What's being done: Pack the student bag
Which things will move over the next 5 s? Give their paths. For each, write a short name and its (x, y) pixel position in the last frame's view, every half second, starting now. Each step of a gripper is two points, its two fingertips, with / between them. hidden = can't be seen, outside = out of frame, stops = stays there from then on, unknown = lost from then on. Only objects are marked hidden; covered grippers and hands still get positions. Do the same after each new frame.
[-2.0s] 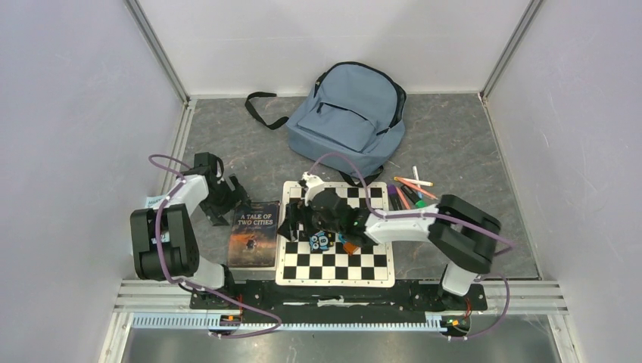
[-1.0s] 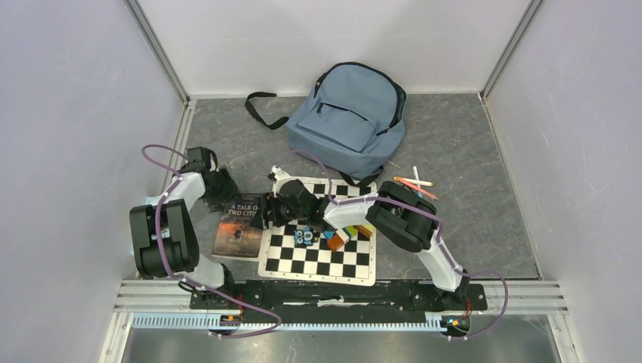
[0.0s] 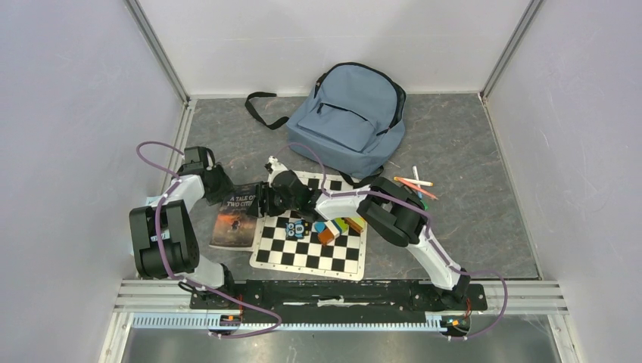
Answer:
A Tale of Two Cities book: (238, 217) (240, 214) (248, 187) (269, 179) (299, 188) (300, 192) (301, 192) (301, 193) (301, 191) (297, 182) (290, 168)
robot's left gripper: (226, 200)/(238, 193) (222, 198)/(239, 188) (207, 177)/(233, 164) (237, 177)/(258, 170) (271, 191)/(289, 190) (278, 193)/(290, 191) (287, 193)/(289, 193) (289, 191)/(290, 191) (287, 190)/(287, 192) (284, 182)/(285, 184) (278, 171)/(279, 173)
robot's right gripper: (247, 213)/(259, 211) (254, 209)/(254, 209) (255, 193)/(258, 192) (297, 145)/(300, 144) (312, 178)/(314, 176) (311, 184)/(313, 182) (305, 188)/(319, 175) (304, 199)/(310, 185) (305, 205)/(303, 193) (308, 214)/(305, 201) (310, 212)/(307, 197)

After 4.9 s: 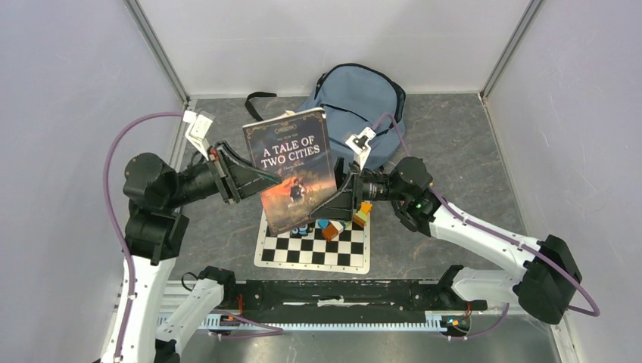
A Tale of Two Cities book: (292, 170) (276, 150) (285, 172) (306, 172) (348, 145) (390, 118) (418, 103) (421, 110) (426, 115) (425, 119) (420, 126)
blue backpack: (347, 120) (347, 120) (347, 120) (347, 120) (347, 120) (347, 120) (348, 120) (349, 119) (333, 111) (285, 122) (269, 134)
robot's left gripper: (279, 172)/(280, 175) (264, 154)/(266, 155) (269, 164)/(271, 166) (277, 183)/(278, 185) (278, 173)/(282, 178) (276, 165)/(293, 159) (308, 162)/(326, 147) (329, 160)/(341, 147) (308, 119)/(308, 119) (224, 121)/(245, 110) (282, 118)/(307, 111)
robot's right gripper: (310, 213)/(307, 199) (325, 190)/(325, 175) (325, 174)/(330, 150) (306, 203)/(303, 182) (313, 191)/(312, 187) (367, 139)/(371, 138) (414, 114)/(419, 115) (414, 124)/(419, 124) (420, 128)/(425, 128) (420, 131)/(425, 130) (415, 140)/(419, 139)

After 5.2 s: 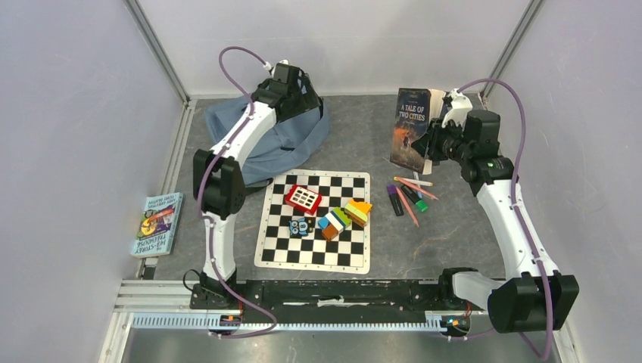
A Tale of Two Cities book: (416, 130) (414, 133) (414, 133) (405, 129) (378, 120) (357, 134) (344, 155) (323, 139) (305, 142) hidden hidden
blue backpack: (268, 137) (268, 133) (269, 132) (282, 132) (298, 135) (299, 145) (300, 147) (308, 146) (309, 148) stops
robot's left gripper: (292, 114)/(315, 104) (299, 112)/(321, 101) (303, 118)/(318, 111) (301, 113)/(301, 113) (306, 110)/(306, 110) (309, 121)/(309, 121) (316, 124)/(316, 124) (322, 118)/(322, 118) (325, 120)/(325, 120) (314, 122)/(314, 122) (288, 132)/(308, 130)
robot's right gripper: (413, 143)/(418, 143) (411, 146)/(416, 145) (411, 146)/(416, 145) (409, 146)/(413, 146) (373, 123)/(376, 123) (353, 166)/(356, 167) (340, 165)/(342, 167) (314, 141)/(316, 143) (299, 150)/(302, 152) (307, 156)/(321, 159) (334, 154)/(353, 153)

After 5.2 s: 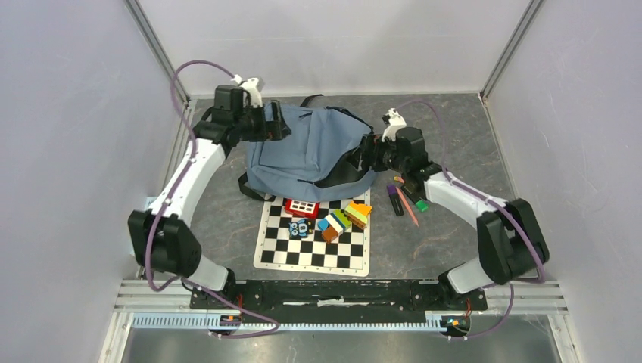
light blue and purple paperback: (156, 225) (156, 225) (156, 225) (156, 225) (156, 225) (156, 217) (172, 171) (283, 143) (320, 161) (329, 158) (327, 147)
robot's left gripper: (264, 132)/(288, 131) (176, 183)/(205, 179) (164, 207)/(190, 205) (161, 215)/(178, 212) (152, 213)/(166, 210) (155, 215)/(158, 214) (168, 163)/(172, 161) (277, 141)/(280, 141) (313, 166)/(315, 167) (312, 170)/(313, 172) (302, 162)/(314, 172)
robot's right gripper: (348, 159)/(368, 156) (361, 157)/(383, 154) (362, 157)/(383, 155) (357, 156)/(376, 154) (356, 155)/(376, 153) (356, 154)/(376, 152) (357, 137)/(377, 129) (346, 157)/(356, 140) (344, 180)/(345, 161) (352, 192)/(345, 183) (340, 163)/(341, 160)

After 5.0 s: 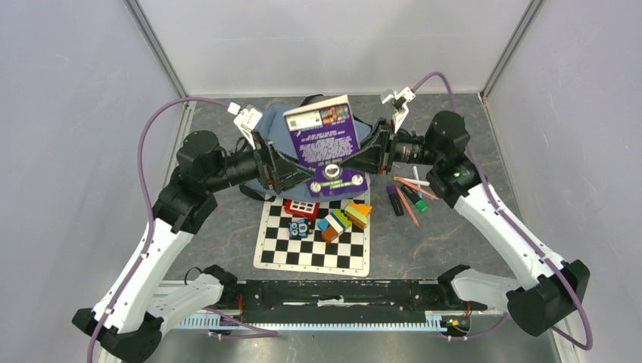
light blue and purple paperback: (327, 146) (402, 133) (426, 152) (424, 154) (419, 159) (405, 153) (381, 149) (361, 163) (340, 147) (325, 149) hidden
robot's left gripper: (301, 162)/(315, 172) (322, 169)/(348, 171) (356, 144)/(384, 146) (349, 150)/(369, 154) (344, 143)/(362, 146) (343, 141)/(343, 141) (336, 127)/(336, 127) (331, 125)/(331, 125) (335, 127)/(335, 127) (340, 140)/(340, 140) (340, 145)/(340, 145)
robot's right gripper: (341, 162)/(341, 159) (400, 144)/(404, 144) (422, 159)/(427, 159) (421, 162)/(426, 161) (416, 169)/(421, 168) (405, 163)/(409, 163) (378, 150)/(381, 151) (360, 173)/(363, 174) (335, 152)/(338, 154) (325, 158)/(327, 160) (303, 162)/(305, 163)

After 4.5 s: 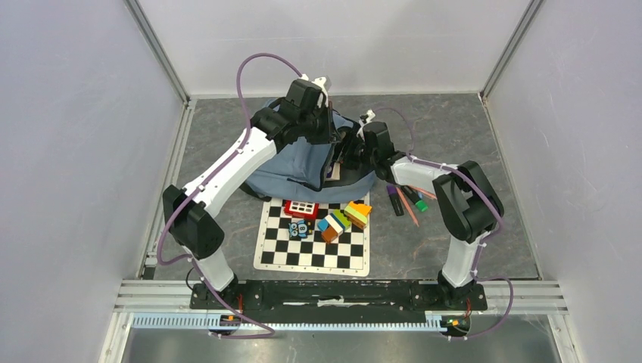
robot's left gripper: (340, 140)/(340, 140) (340, 145)/(340, 145) (341, 144)/(341, 144) (327, 152)/(350, 148) (284, 163)/(309, 152) (259, 187)/(279, 169) (262, 192)/(279, 175) (266, 196)/(280, 182) (267, 194)/(279, 182) (272, 188)/(273, 188) (263, 173)/(263, 173)
robot's right gripper: (325, 158)/(327, 159) (303, 162)/(306, 163) (316, 156)/(333, 158) (377, 157)/(400, 155) (365, 149)/(387, 139) (296, 178)/(307, 166) (292, 180)/(298, 173) (293, 179)/(297, 175) (293, 180)/(295, 178) (293, 186)/(293, 186) (313, 190)/(313, 190)

